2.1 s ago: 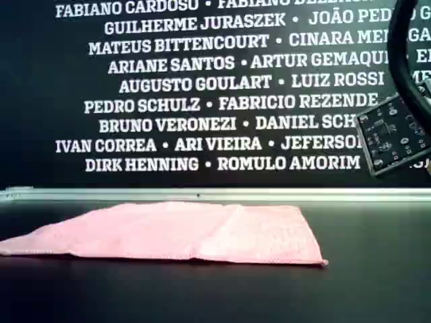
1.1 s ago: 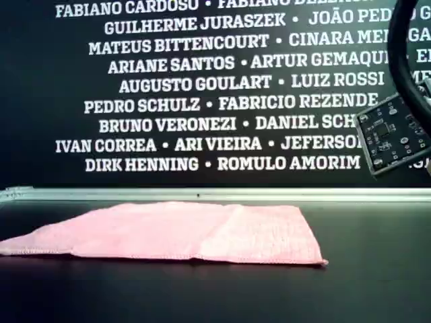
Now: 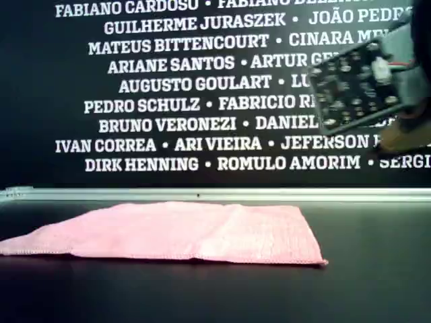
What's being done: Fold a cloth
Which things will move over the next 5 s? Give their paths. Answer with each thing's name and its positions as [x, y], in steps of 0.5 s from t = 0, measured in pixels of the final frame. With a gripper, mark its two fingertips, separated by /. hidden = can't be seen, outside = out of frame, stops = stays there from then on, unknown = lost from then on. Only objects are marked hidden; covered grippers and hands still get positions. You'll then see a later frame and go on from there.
left gripper: outside outside outside outside outside [0, 250]/[20, 217] [0, 249]/[25, 216] [1, 246]/[31, 215] [1, 246]/[31, 215] [1, 246]/[26, 221] [14, 243]/[23, 231]
right gripper: [378, 153]/[374, 147] [362, 193]/[345, 170] [340, 273]/[326, 244] [309, 275]/[297, 246] [306, 268]/[293, 240] [311, 264]/[297, 237] [306, 261]/[293, 231] [307, 262]/[292, 226] [306, 261]/[290, 225] [301, 258]/[288, 230] [300, 257]/[295, 248]

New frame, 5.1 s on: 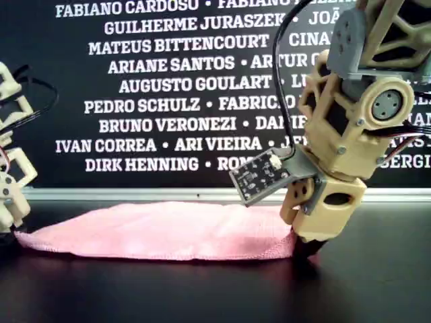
pink cloth: [178, 232] [178, 233] [175, 238] [172, 209] [177, 207] [182, 207] [185, 208] [185, 212] [185, 216] stops
left gripper: [16, 242]/[23, 233] [15, 242]/[22, 233] outside [42, 186]/[47, 182] [74, 191]/[79, 188] [95, 194]/[100, 191] [98, 198]/[106, 194] [92, 195]/[102, 189] [86, 188]/[97, 179] outside outside
right gripper: [300, 257]/[296, 252] [305, 261]/[302, 254] [315, 257]/[312, 251] [290, 182]/[286, 178] [289, 191]/[285, 187] [286, 194]/[282, 190] [292, 199]/[285, 194] [302, 187]/[294, 179] [308, 166]/[302, 155] outside outside

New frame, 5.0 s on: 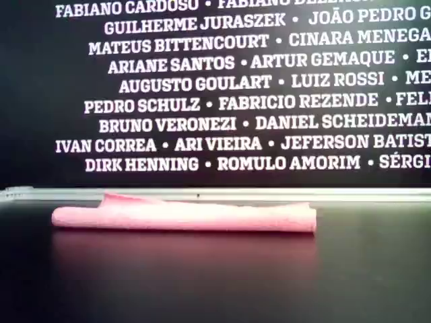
left gripper: outside outside outside [0, 241]/[5, 207] [17, 238]/[34, 206] [46, 233]/[66, 203] [61, 229]/[77, 200] [67, 228]/[80, 200] [69, 227]/[79, 209] [71, 227]/[76, 219] [60, 232]/[66, 224]
right gripper: outside [381, 167]/[372, 149] [384, 192]/[372, 173] [341, 221]/[328, 196] [306, 231]/[295, 206] [300, 225]/[292, 201] [301, 227]/[293, 202] [302, 233]/[294, 207] [302, 233]/[296, 217] [303, 233]/[299, 226] [308, 228]/[304, 222]

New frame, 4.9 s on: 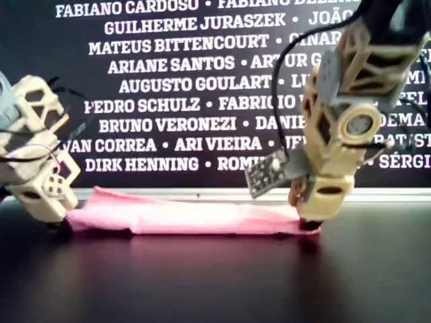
pink cloth: [187, 217] [176, 223] [173, 227] [171, 235] [171, 238] [175, 244] [176, 245] [176, 246] [176, 246] [176, 246] [171, 244]
left gripper: [67, 230]/[73, 222] [31, 239]/[38, 230] [10, 241]/[16, 232] [1, 248]/[2, 238] [0, 249]/[2, 238] outside outside outside outside outside outside
right gripper: [306, 229]/[302, 224] [317, 220]/[312, 215] [333, 223]/[328, 218] [345, 232]/[339, 225] [350, 231]/[340, 217] [360, 182]/[346, 161] [372, 176]/[359, 162] [377, 177]/[364, 166] [372, 215]/[357, 194] [366, 263]/[348, 229] [347, 263]/[332, 235]

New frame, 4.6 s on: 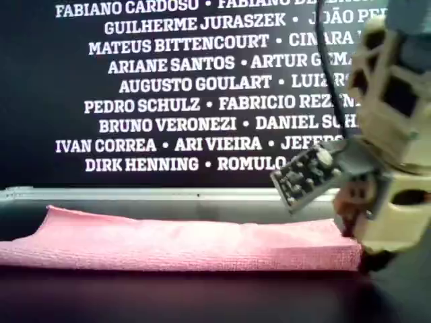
pink cloth: [176, 246] [170, 244] [163, 242] [156, 240] [167, 224] [137, 219] [97, 217] [74, 221] [72, 228] [75, 230] [78, 234]
right gripper: [365, 273]/[346, 236] [343, 261]/[329, 235] [321, 250]/[311, 234] [298, 238]/[294, 232] [279, 183]/[274, 177] [172, 151]/[167, 144] [69, 155]/[65, 147] [13, 178]/[7, 167] [17, 184]/[9, 169] [29, 132]/[22, 111] [197, 84]/[187, 58]

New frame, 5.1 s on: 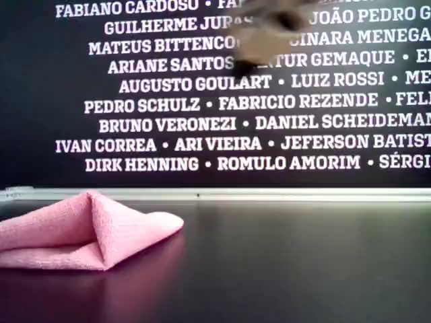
right gripper: [238, 75]/[226, 48] [389, 104]/[384, 84] outside outside outside outside outside outside outside outside outside

